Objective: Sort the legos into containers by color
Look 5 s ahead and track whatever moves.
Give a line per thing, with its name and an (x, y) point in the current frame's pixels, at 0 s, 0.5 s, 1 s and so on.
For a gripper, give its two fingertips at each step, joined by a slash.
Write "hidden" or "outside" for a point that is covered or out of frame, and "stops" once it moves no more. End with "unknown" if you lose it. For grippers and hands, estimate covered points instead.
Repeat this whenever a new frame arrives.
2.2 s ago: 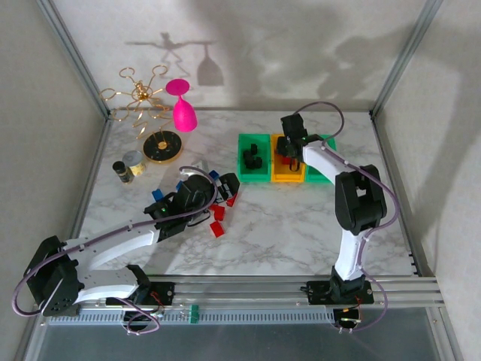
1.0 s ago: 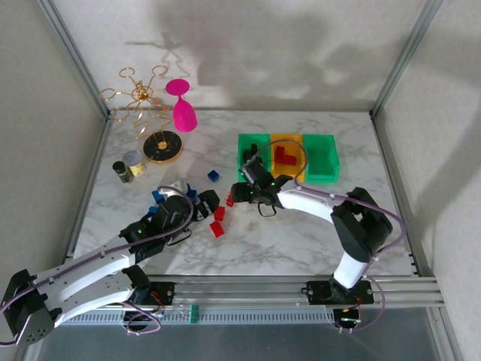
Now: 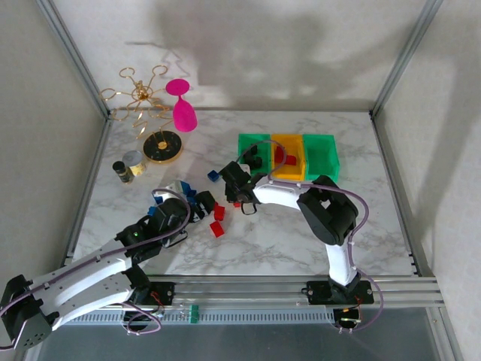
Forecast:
long red lego brick: (236, 199) hidden hidden hidden (289, 152) hidden (289, 150) stops
robot's left gripper: (187, 204)/(208, 194) (189, 205)/(210, 195) (198, 201)/(219, 191) (209, 190)/(231, 180) (211, 187)/(233, 178) (208, 183)/(229, 174) (191, 199)/(211, 189) (176, 207)/(196, 195) (171, 212)/(192, 200) (171, 212)/(192, 200) (181, 209)/(202, 198)
robot's right gripper: (233, 194)/(238, 195) (236, 191)/(241, 192) (261, 172)/(266, 173) (282, 148)/(287, 149) (283, 143)/(292, 144) (279, 150)/(292, 152) (246, 187)/(263, 186) (218, 207)/(237, 203) (215, 213)/(229, 211) (221, 211)/(229, 210) (241, 193)/(249, 193)

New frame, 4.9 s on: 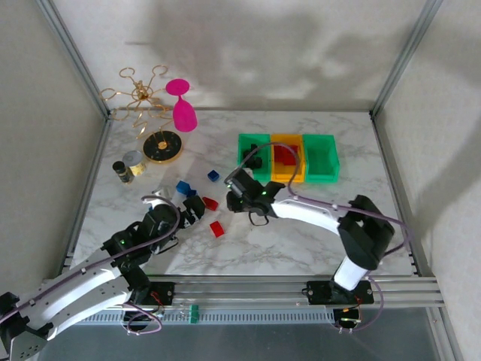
rectangular red lego brick: (210, 204) hidden hidden (210, 204) (210, 204) (207, 204) hidden hidden hidden hidden (286, 153)
robot's left gripper: (178, 210)/(199, 199) (195, 200)/(216, 191) (203, 193)/(224, 183) (204, 189)/(226, 179) (181, 195)/(201, 183) (169, 205)/(190, 191) (166, 205)/(187, 192) (166, 205)/(187, 191) (170, 205)/(191, 191) (188, 199)/(210, 188) (203, 190)/(225, 181)
robot's right gripper: (233, 201)/(241, 200) (282, 164)/(289, 165) (290, 149)/(299, 150) (285, 147)/(298, 149) (244, 183)/(261, 179) (211, 209)/(226, 198) (203, 209)/(215, 199) (206, 205)/(212, 200) (222, 202)/(228, 198) (266, 169)/(273, 169) (286, 149)/(293, 149)

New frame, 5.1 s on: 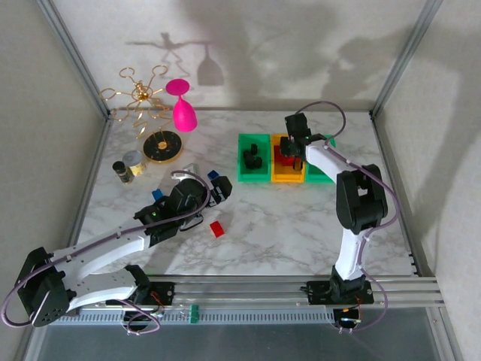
square red lego brick: (217, 229) (217, 229) (217, 229) (217, 229) (217, 229) hidden hidden hidden hidden (284, 157) (285, 156)
robot's left gripper: (204, 190)/(226, 180) (204, 188)/(226, 178) (191, 194)/(212, 185) (172, 210)/(193, 198) (165, 216)/(185, 202) (164, 216)/(184, 202) (169, 214)/(189, 201) (189, 201)/(210, 190) (202, 190)/(223, 180) (203, 188)/(225, 178) (185, 191)/(206, 180)
robot's right gripper: (286, 148)/(293, 148) (283, 144)/(296, 146) (258, 185)/(276, 184) (223, 224)/(242, 218) (207, 230)/(221, 224) (212, 230)/(219, 227) (224, 215)/(231, 213) (272, 167)/(279, 168) (287, 150)/(294, 150) (282, 146)/(295, 148) (253, 174)/(270, 173)

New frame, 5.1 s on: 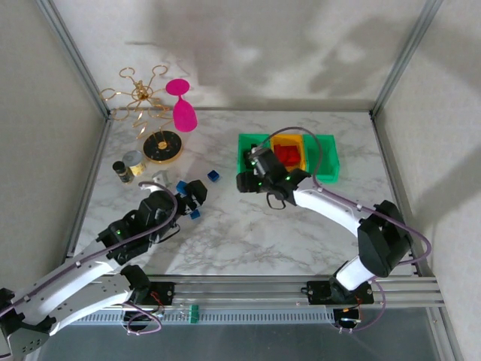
small blue lego brick: (213, 176) hidden hidden hidden hidden hidden hidden hidden hidden (321, 156) (321, 156)
robot's left gripper: (179, 195)/(201, 183) (165, 203)/(186, 190) (161, 203)/(183, 189) (161, 205)/(184, 192) (166, 204)/(187, 191) (196, 197)/(217, 188) (220, 190)/(242, 183) (223, 187)/(245, 180) (211, 184)/(233, 177) (183, 197)/(205, 187) (168, 203)/(189, 191)
robot's right gripper: (242, 181)/(259, 179) (208, 189)/(227, 182) (207, 178)/(222, 170) (210, 177)/(217, 173) (216, 178)/(223, 175) (279, 165)/(287, 165) (316, 156)/(323, 158) (317, 145)/(329, 149) (300, 148)/(315, 151) (253, 183)/(270, 182) (206, 204)/(224, 197)

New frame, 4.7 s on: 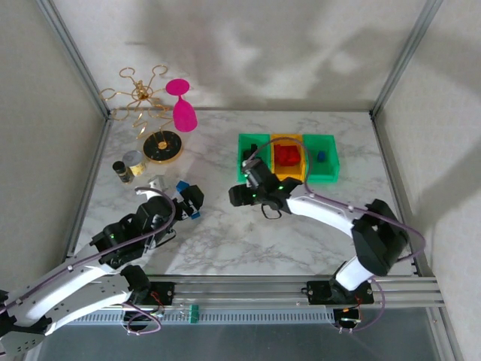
robot's left gripper: (175, 200)/(197, 188) (164, 205)/(185, 191) (155, 206)/(175, 191) (155, 206)/(175, 192) (155, 206)/(175, 192) (168, 200)/(188, 186) (198, 192)/(220, 182) (216, 183)/(239, 176) (218, 180)/(241, 174) (197, 184)/(219, 175) (172, 206)/(193, 193)
robot's right gripper: (234, 195)/(252, 192) (194, 202)/(212, 193) (181, 195)/(200, 186) (191, 193)/(204, 188) (196, 192)/(203, 189) (230, 170)/(238, 169) (298, 153)/(305, 156) (315, 148)/(323, 151) (309, 139)/(322, 144) (273, 162)/(290, 164) (219, 208)/(238, 203)

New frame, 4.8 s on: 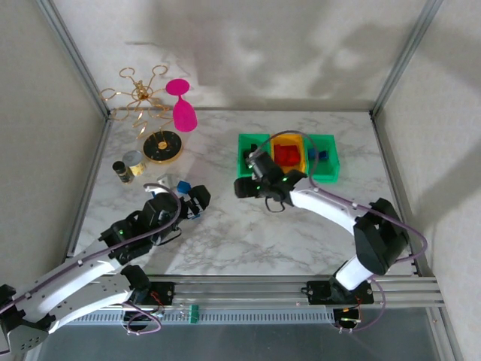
square blue lego brick: (193, 211) hidden hidden hidden hidden hidden hidden (318, 150) stops
robot's left gripper: (182, 199)/(204, 189) (161, 209)/(181, 195) (154, 210)/(172, 195) (152, 209)/(171, 194) (153, 206)/(173, 191) (168, 202)/(189, 188) (190, 191)/(213, 178) (194, 186)/(216, 173) (181, 186)/(202, 173) (162, 199)/(183, 184) (152, 205)/(173, 189)
robot's right gripper: (240, 188)/(259, 186) (198, 215)/(216, 209) (188, 215)/(201, 209) (193, 212)/(199, 209) (210, 195)/(217, 192) (279, 157)/(286, 157) (312, 145)/(319, 147) (313, 142)/(325, 146) (282, 146)/(297, 148) (216, 180)/(233, 176) (188, 195)/(203, 184)

